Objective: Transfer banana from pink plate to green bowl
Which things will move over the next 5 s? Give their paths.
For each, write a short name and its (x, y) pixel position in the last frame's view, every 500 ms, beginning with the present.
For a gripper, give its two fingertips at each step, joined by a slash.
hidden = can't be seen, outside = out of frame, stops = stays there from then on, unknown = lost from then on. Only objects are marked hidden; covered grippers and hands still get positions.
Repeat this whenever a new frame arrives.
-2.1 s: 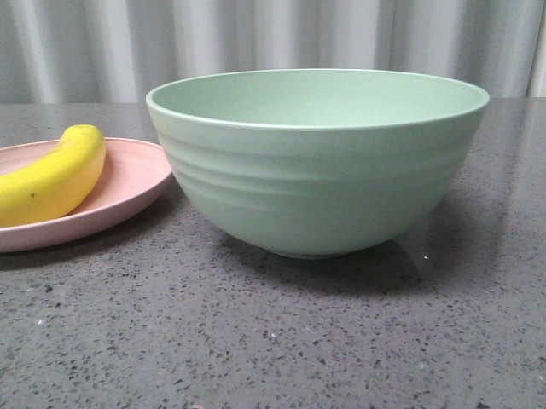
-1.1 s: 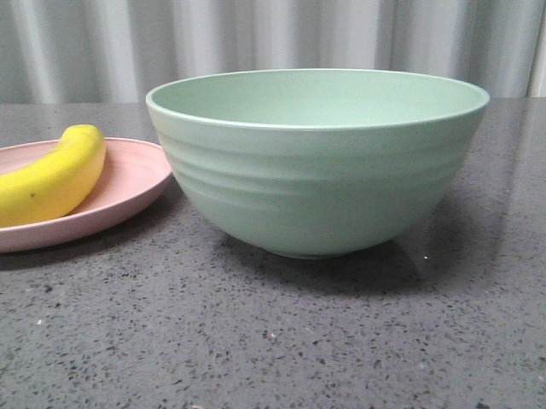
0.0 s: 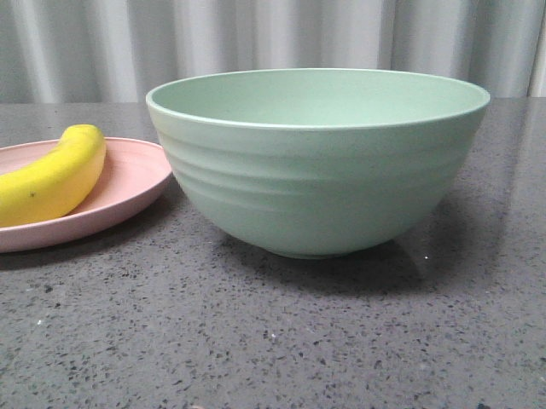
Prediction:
yellow banana: (42, 181) (42, 181) (42, 181) (42, 181) (42, 181) (42, 181) (42, 181) (42, 181) (43, 181) (45, 181) (44, 123)
left gripper: outside outside outside outside outside outside outside outside outside (75, 205)/(41, 174) (87, 138)/(51, 110)

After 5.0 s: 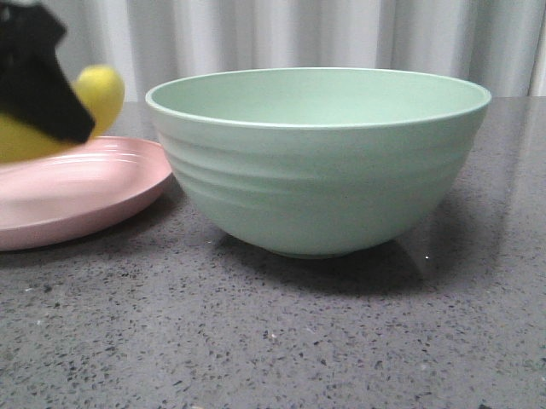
yellow banana: (44, 120) (81, 11) (149, 24) (193, 43) (196, 48) (260, 66) (324, 84) (362, 103) (356, 116) stops
left gripper: (87, 135)/(51, 107) (156, 12)/(116, 0) (252, 19)/(204, 6) (299, 36)/(245, 14) (303, 30)/(249, 10) outside outside outside outside outside outside

